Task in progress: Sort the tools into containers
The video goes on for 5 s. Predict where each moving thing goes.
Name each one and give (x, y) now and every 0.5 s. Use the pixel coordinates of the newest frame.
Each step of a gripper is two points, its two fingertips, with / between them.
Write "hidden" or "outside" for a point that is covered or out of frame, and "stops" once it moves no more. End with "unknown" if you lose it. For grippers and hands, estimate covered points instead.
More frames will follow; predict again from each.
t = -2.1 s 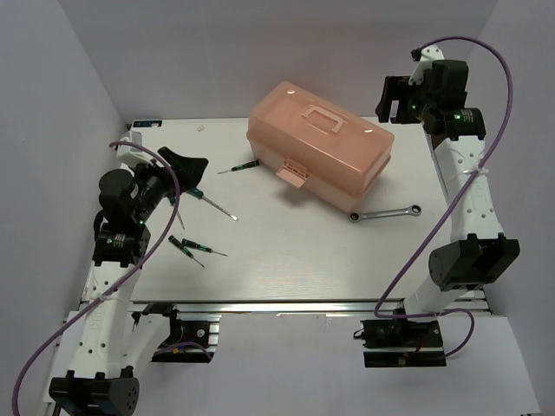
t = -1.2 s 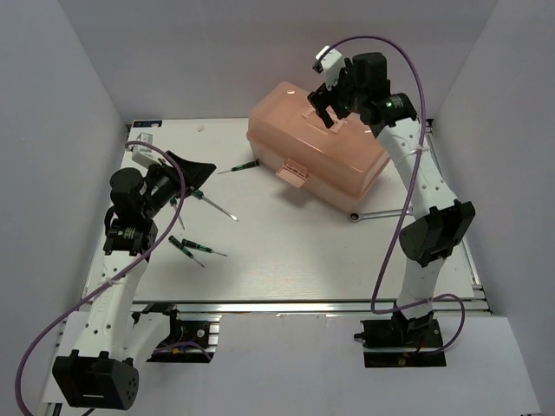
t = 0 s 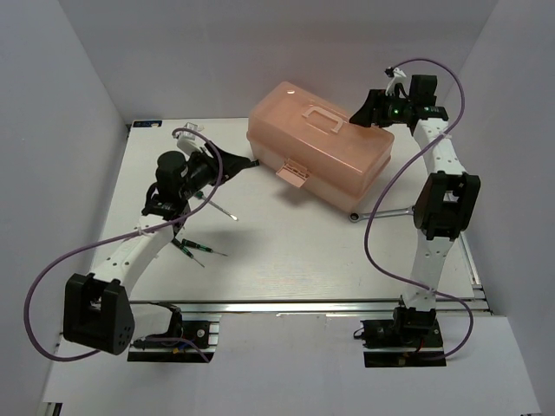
pink plastic toolbox: (319, 146) (317, 162) (308, 176) (302, 179) (295, 183) stops
small black-green precision screwdriver: (240, 167) (240, 170) (238, 177) (232, 183) (225, 187) (226, 195) (223, 198) stops
robot's left gripper: (241, 163)/(248, 159) (252, 166)/(255, 164) (261, 150)/(265, 148) (287, 112)/(299, 106) (298, 157)/(313, 148) (303, 162)/(321, 154) (305, 161)/(318, 155) (307, 159)/(318, 152) (308, 160)/(317, 154) (308, 151)/(315, 144) (302, 138)/(314, 129)
robot's right gripper: (350, 121)/(364, 120) (351, 147)/(361, 147) (332, 165)/(345, 166) (327, 173)/(340, 173) (319, 178)/(331, 178) (318, 178)/(331, 178) (317, 187)/(333, 184) (321, 183)/(339, 178) (315, 166)/(332, 161) (305, 158)/(320, 155) (320, 149)/(336, 148)

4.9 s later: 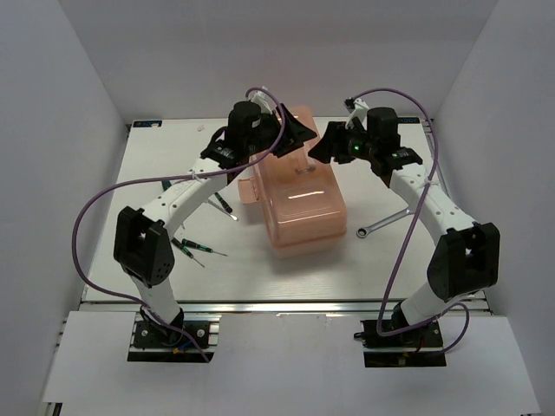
pink plastic toolbox: (298, 183) (298, 183) (298, 183) (298, 183) (302, 183) (303, 183) (304, 183) (310, 176) (338, 163) (357, 155) (358, 156)
silver ratchet wrench: (388, 220) (388, 220) (388, 220) (388, 220) (388, 220) (388, 220) (388, 220) (388, 220) (399, 218) stops
robot's left gripper: (303, 142)/(315, 134) (301, 148)/(316, 139) (303, 151)/(319, 144) (305, 150)/(316, 144) (310, 152)/(317, 145) (312, 153)/(318, 145) (286, 132)/(297, 123) (236, 197)/(249, 189) (255, 194)/(262, 189) (271, 184)/(278, 177) (303, 173)/(313, 166)
robot's right gripper: (310, 152)/(324, 151) (328, 164)/(343, 162) (325, 169)/(338, 168) (324, 167)/(337, 167) (317, 152)/(329, 149) (306, 155)/(317, 154) (306, 157)/(310, 157) (320, 133)/(323, 133) (368, 118)/(369, 119) (378, 115)/(379, 116) (375, 119)/(376, 120)

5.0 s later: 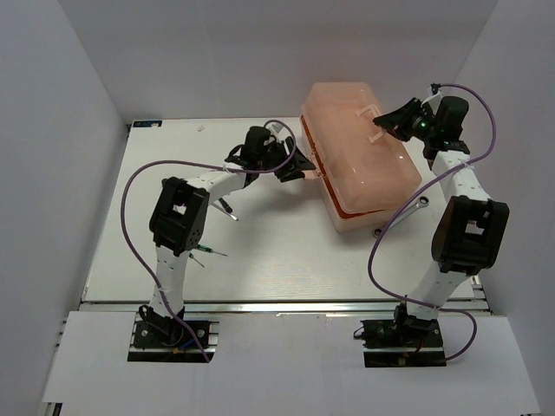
pink plastic toolbox: (358, 156) (356, 156) (355, 159) (354, 158) (348, 154) (327, 143) stops
robot's left gripper: (304, 174)/(313, 166) (303, 175)/(312, 170) (315, 196)/(328, 191) (315, 197)/(328, 192) (296, 192)/(297, 192) (258, 181)/(259, 180) (253, 178)/(254, 177) (253, 175)/(255, 173) (238, 147)/(253, 136) (210, 163)/(229, 152) (200, 195)/(219, 182)
robot's right gripper: (375, 119)/(376, 120) (377, 117)/(377, 119) (375, 118)/(376, 119) (374, 118)/(375, 119) (382, 111)/(382, 112) (385, 120)/(390, 125) (394, 118)/(406, 123) (416, 129)/(430, 127) (408, 218)/(411, 202) (399, 229)/(397, 207) (405, 230)/(400, 213)

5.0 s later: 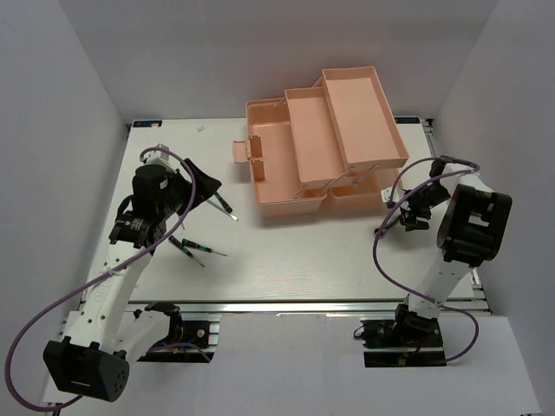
silver ratchet wrench: (401, 218) (402, 217) (409, 237) (398, 232) (358, 230) (357, 229) (358, 226) (353, 234) (344, 236) (328, 207) (303, 150)
robot's left gripper: (200, 194)/(219, 182) (201, 197)/(220, 184) (203, 204)/(221, 191) (204, 202)/(222, 189) (204, 203)/(221, 190) (203, 203)/(221, 191) stops
robot's right gripper: (405, 230)/(401, 211) (404, 231)/(398, 217) (406, 250)/(401, 239) (394, 237)/(392, 233) (349, 235)/(348, 228) (351, 235)/(350, 223) (360, 231)/(359, 226) (354, 233)/(354, 229) (346, 245)/(345, 241) (336, 232)/(335, 228) (296, 156)/(298, 153)

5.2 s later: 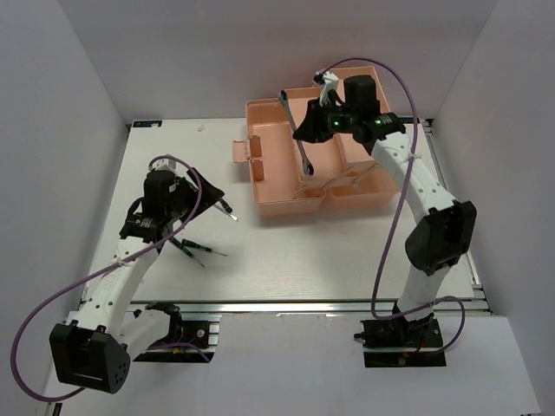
silver ratchet wrench: (296, 133) (307, 133) (312, 143) stops
medium green-handled screwdriver: (173, 202) (173, 202) (173, 202) (173, 202) (171, 205) (203, 194) (271, 166) (290, 173) hidden hidden hidden
robot's left gripper: (203, 205)/(222, 192) (192, 204)/(205, 192) (154, 218)/(171, 203) (157, 204)/(175, 194) (163, 199)/(169, 196) (176, 153)/(181, 148) (266, 148)/(275, 142) (210, 123)/(210, 123) (157, 220)/(168, 206) (155, 230)/(167, 216) (155, 232)/(167, 218)
robot's right gripper: (294, 135)/(298, 134) (298, 128)/(315, 123) (266, 164)/(267, 153) (265, 181)/(266, 165) (265, 181)/(268, 166) (285, 157)/(285, 157) (292, 157)/(299, 146) (244, 164)/(252, 154) (196, 197)/(209, 183) (198, 193)/(210, 180) (189, 197)/(198, 185)

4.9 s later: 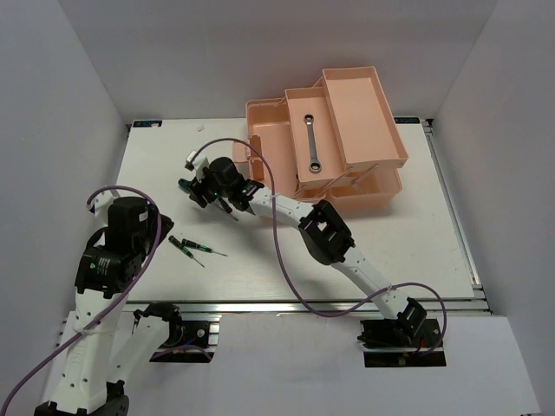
long green-handled flathead screwdriver: (206, 198) (206, 200) (206, 200) (206, 200) (209, 197) (209, 209) (217, 196) (269, 152) (290, 166) stops
robot's left gripper: (155, 231)/(167, 218) (158, 232)/(170, 218) (174, 215)/(183, 204) (187, 209)/(196, 197) (190, 188)/(200, 177) (190, 194)/(196, 189) (194, 182)/(200, 176) (252, 131)/(257, 126) (254, 135)/(264, 128) (160, 176)/(167, 168) (167, 241)/(176, 229)
robot's right gripper: (191, 196)/(200, 184) (197, 206)/(205, 194) (195, 189)/(202, 170) (259, 162)/(263, 143) (296, 169)/(302, 151) (303, 163)/(311, 146) (304, 161)/(313, 144) (308, 162)/(318, 145) (297, 179)/(306, 155) (220, 187)/(222, 181) (223, 203)/(231, 192)

